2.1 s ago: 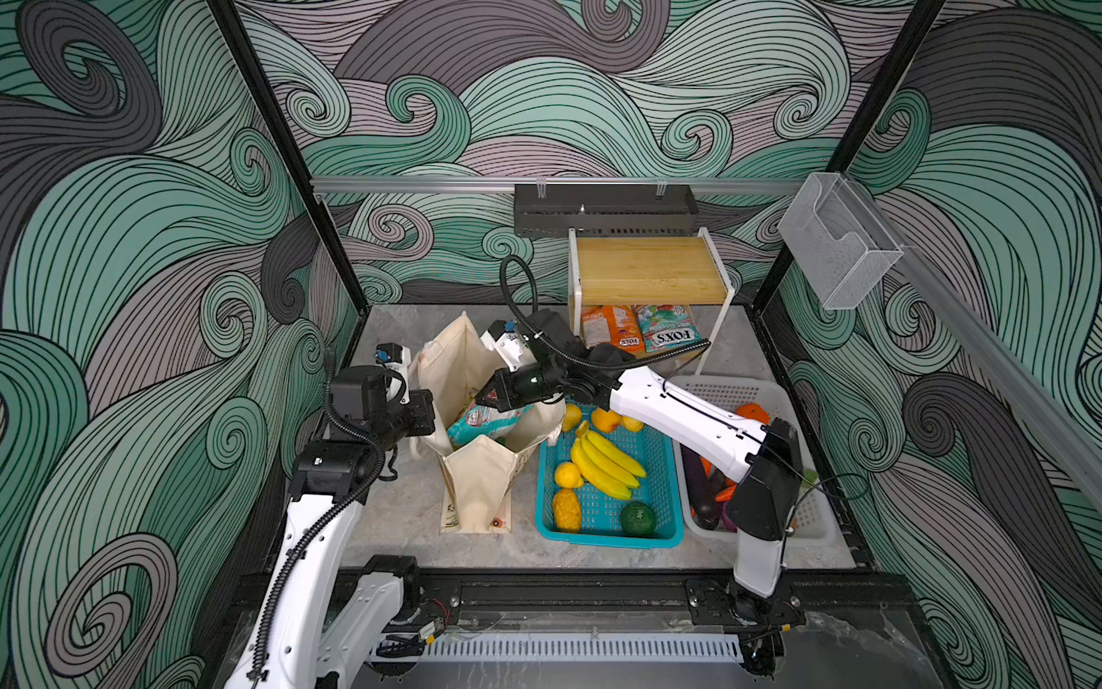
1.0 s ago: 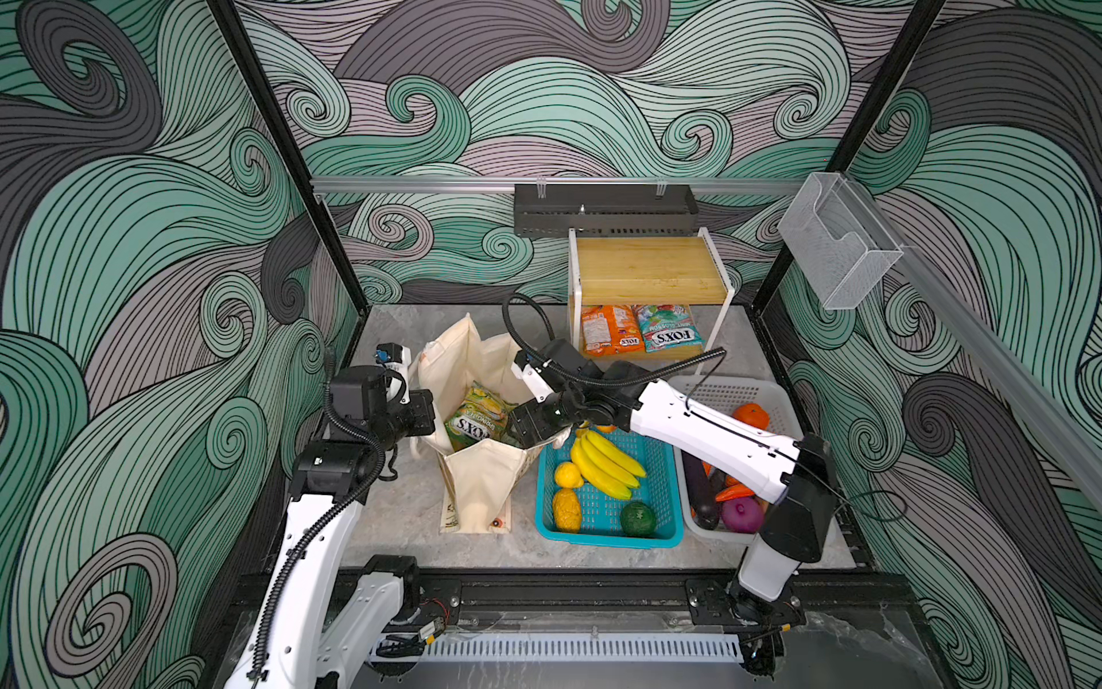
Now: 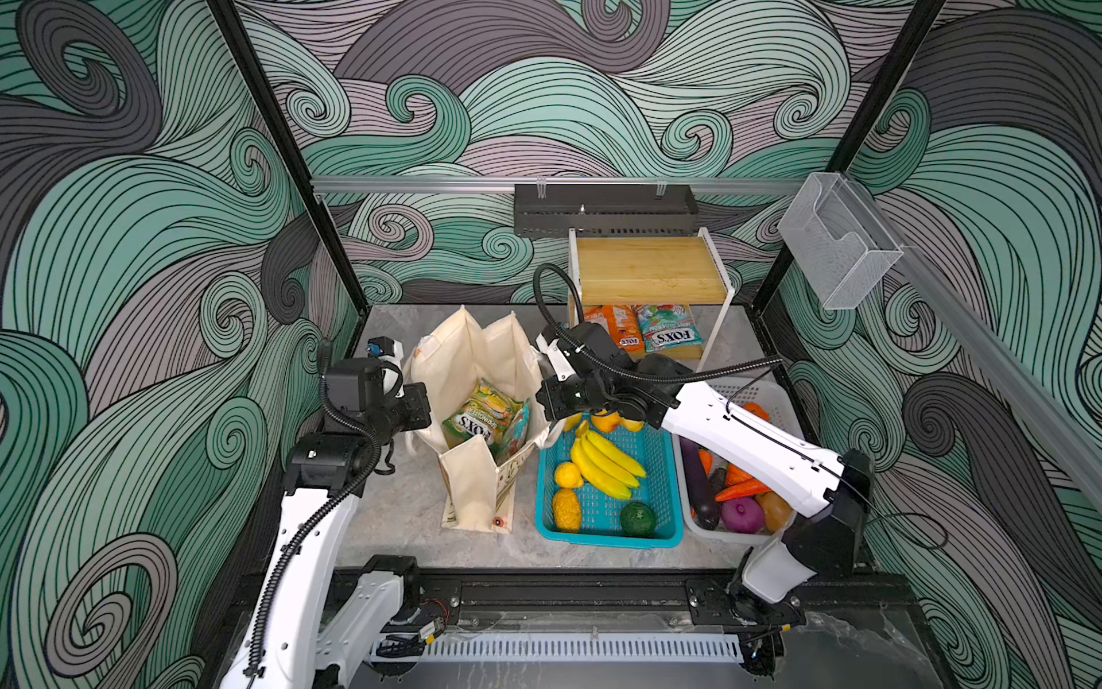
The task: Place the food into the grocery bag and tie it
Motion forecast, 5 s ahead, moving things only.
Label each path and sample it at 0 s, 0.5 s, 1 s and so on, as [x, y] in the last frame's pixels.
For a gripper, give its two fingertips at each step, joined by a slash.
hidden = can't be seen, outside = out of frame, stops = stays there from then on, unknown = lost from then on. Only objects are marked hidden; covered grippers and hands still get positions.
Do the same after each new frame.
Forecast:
robot's left gripper: [421, 392]/[423, 392] [392, 380]/[394, 380] [427, 389]/[429, 389] stops
robot's right gripper: [539, 396]/[541, 395] [561, 368]/[563, 368] [537, 389]/[538, 388] [545, 371]/[546, 371] [549, 377]/[590, 366] [636, 404]/[675, 400] [677, 436]/[705, 443] [686, 453]/[708, 461] stops

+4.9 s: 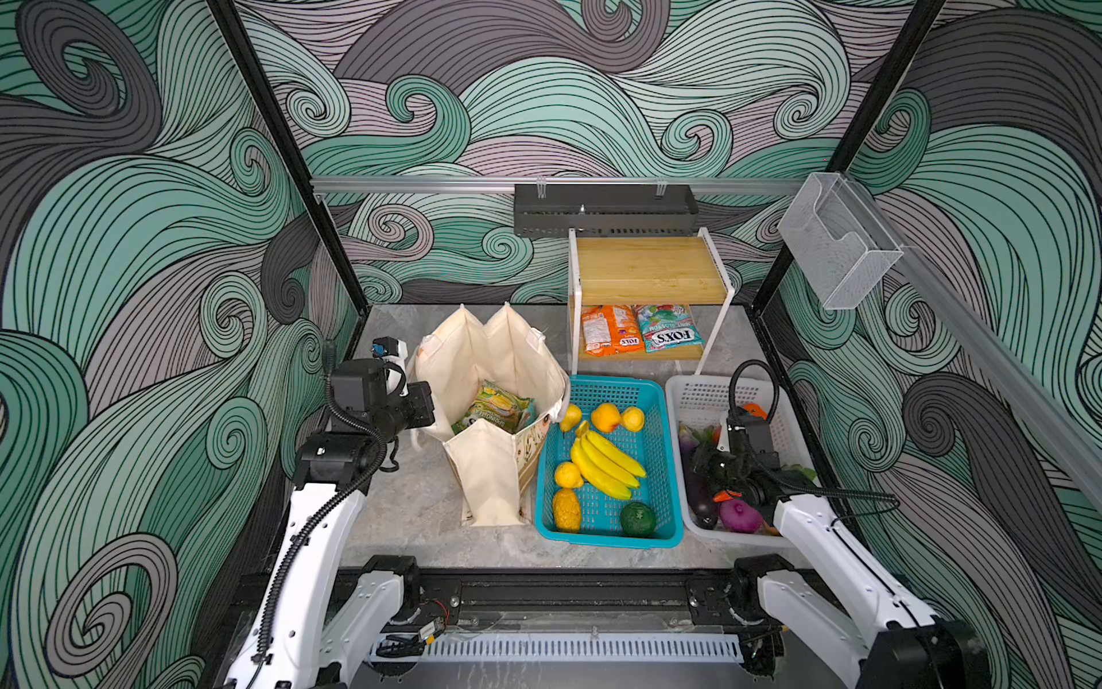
long purple eggplant: [696, 475] [696, 475] [696, 475] [696, 468] [699, 452] [668, 408] [591, 368] [520, 361] [500, 390] [489, 409] [494, 414]
robot's right gripper: [689, 453]/[701, 459] [682, 461]/[702, 470] [683, 461]/[698, 468] [687, 457]/[701, 464] [692, 438]/[706, 445] [662, 395]/[674, 399] [580, 353]/[592, 353] [493, 348]/[506, 346] [482, 390]/[496, 384] [487, 415]/[501, 409] [485, 421]/[502, 413]

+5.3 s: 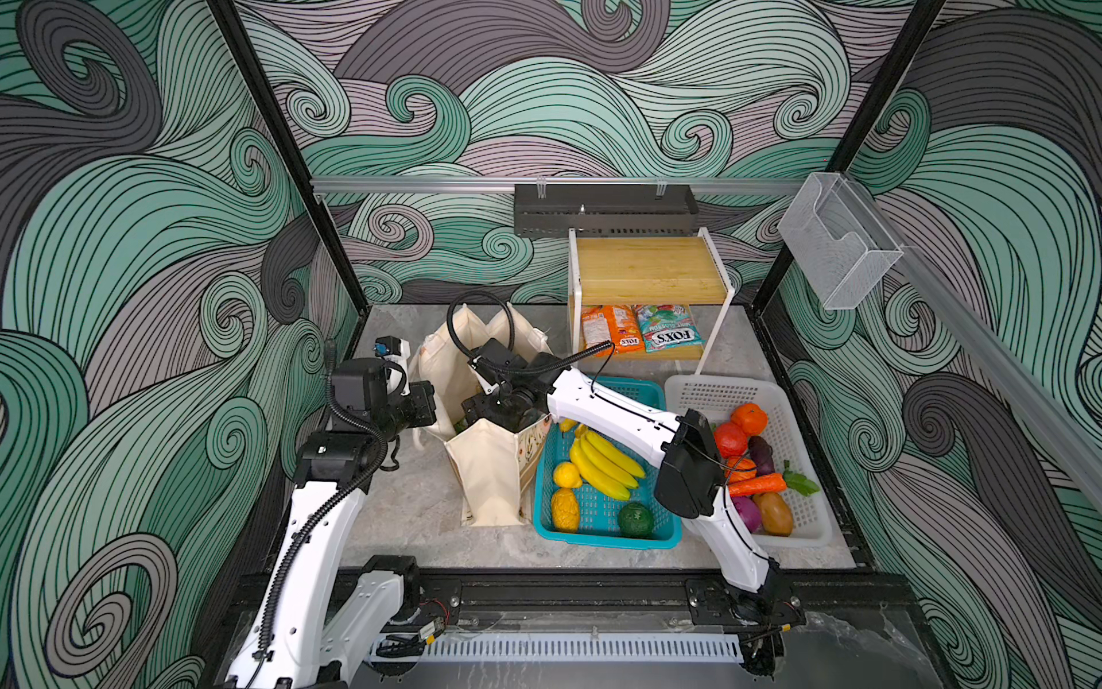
orange carrot with green leaves: hidden [699, 467] [699, 467] [699, 467] [699, 467] [699, 467] [699, 467] [699, 467] [696, 464] [703, 451] [702, 435]
robot's right gripper: [469, 420]/[505, 404] [460, 400]/[502, 379] [523, 401]/[562, 375] [607, 385]/[649, 382] [667, 408]/[704, 423] [685, 430]/[713, 449] [687, 441]/[711, 458] [685, 449]/[706, 464] [690, 451]/[702, 460] [698, 434]/[710, 444] [709, 416]/[721, 425]

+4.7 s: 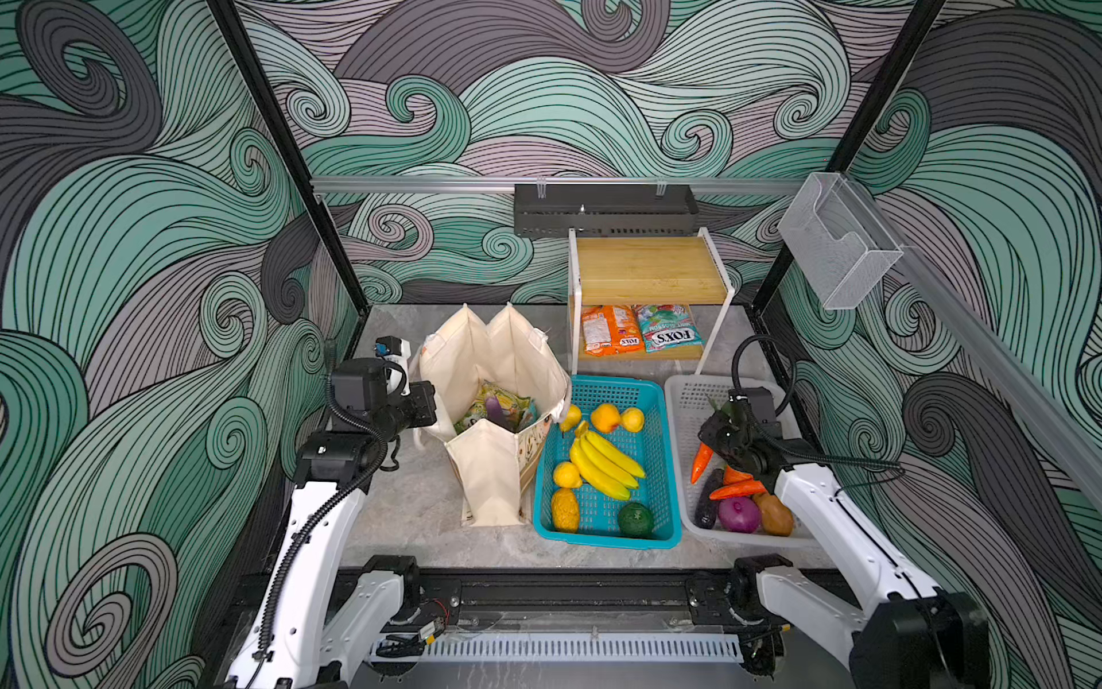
orange carrot with green leaves: [706, 446] [700, 429] [659, 398] [594, 370] [532, 377] [491, 390] [491, 393] [497, 392] [499, 399] [501, 407] [503, 412]
robot's right gripper: [705, 427]/[717, 437] [701, 410]/[713, 418] [650, 380]/[661, 383] [582, 354]/[594, 353] [509, 345]/[523, 342] [477, 387]/[492, 381] [478, 388]/[492, 383] [482, 367]/[496, 363] [484, 393]/[498, 388] [489, 409]/[502, 404] [484, 413]/[507, 403]

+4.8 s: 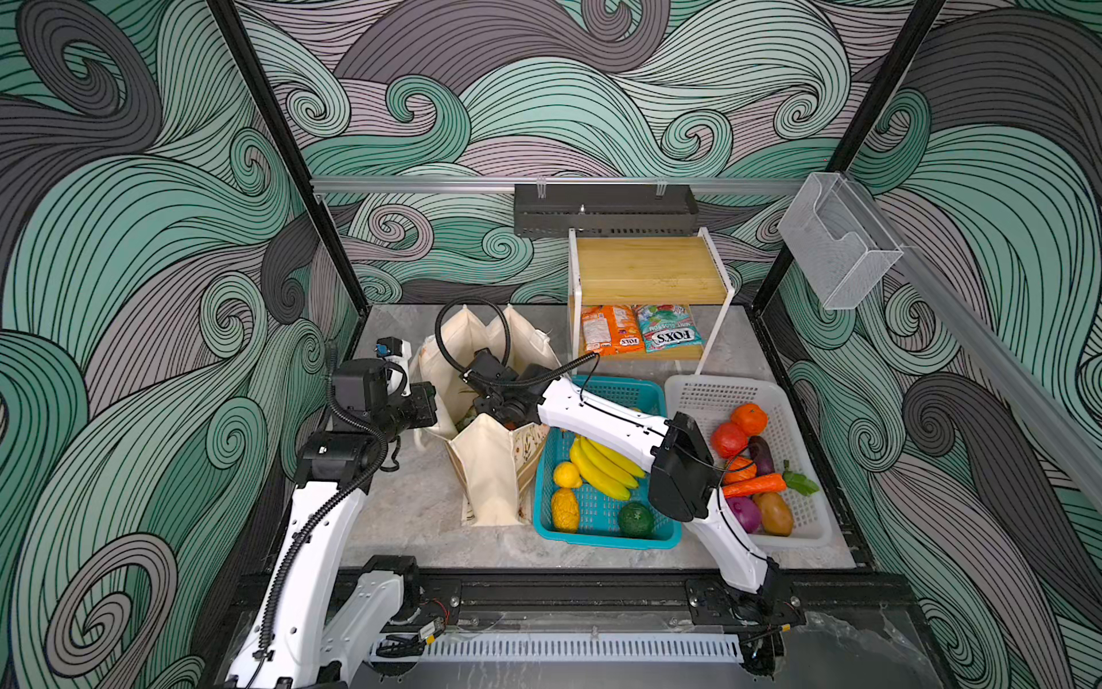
robot's left gripper: [433, 391]/[435, 390] [433, 391]/[435, 390] [433, 391]/[435, 391] [433, 391]/[435, 391] [432, 390]/[433, 390] [378, 384]/[380, 384] [398, 391]/[400, 390] [425, 383]/[427, 383] [420, 371]/[436, 366] [380, 383]/[419, 364] [375, 401]/[393, 379]
robot's right gripper: [488, 410]/[504, 404] [472, 422]/[512, 403] [474, 391]/[518, 370] [534, 369]/[573, 361] [543, 376]/[545, 375] [560, 365]/[561, 365] [559, 370]/[560, 369] [535, 370]/[536, 370] stops

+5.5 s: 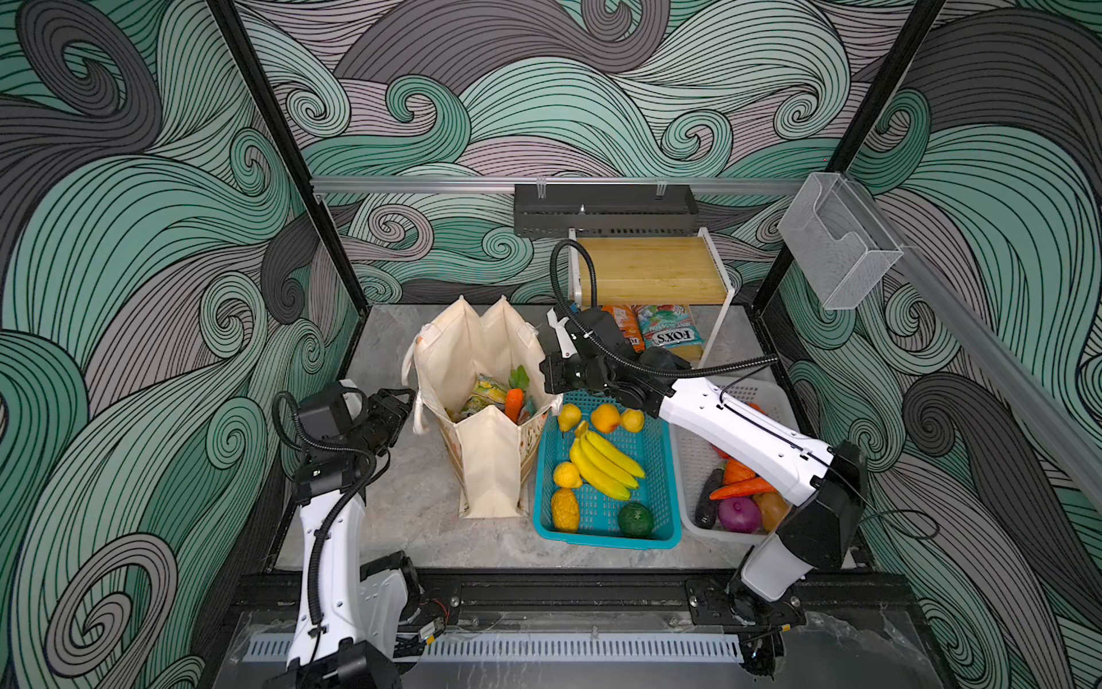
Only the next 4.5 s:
robot's left gripper: [403, 411]/[412, 391] [418, 413]/[423, 397] [412, 397]/[412, 395] [389, 357]/[390, 353] [405, 343]/[409, 332] [423, 314]/[425, 308] [421, 328]/[423, 325] [420, 338]/[423, 334] [424, 350]/[428, 346] [417, 345]/[421, 340]
robot's right gripper: [541, 367]/[542, 367] [541, 367]/[542, 367] [541, 367]/[542, 367] [540, 368]/[541, 368] [538, 369]/[539, 368] [528, 374]/[529, 374] [536, 378]/[570, 372] [567, 400]/[595, 404] [547, 400]/[565, 406] [569, 385]/[572, 386]

